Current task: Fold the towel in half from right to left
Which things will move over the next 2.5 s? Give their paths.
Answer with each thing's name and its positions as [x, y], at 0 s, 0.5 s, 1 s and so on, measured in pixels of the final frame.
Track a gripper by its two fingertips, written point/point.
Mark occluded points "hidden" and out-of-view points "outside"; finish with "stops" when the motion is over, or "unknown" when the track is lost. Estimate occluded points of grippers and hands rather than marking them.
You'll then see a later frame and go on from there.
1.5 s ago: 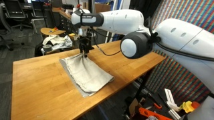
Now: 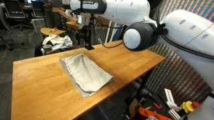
gripper: [86, 48]/[80, 45] [95, 47]/[86, 47] [94, 45]/[84, 46] [90, 42]/[79, 44] [87, 40]/[76, 41] [83, 40]/[71, 42]

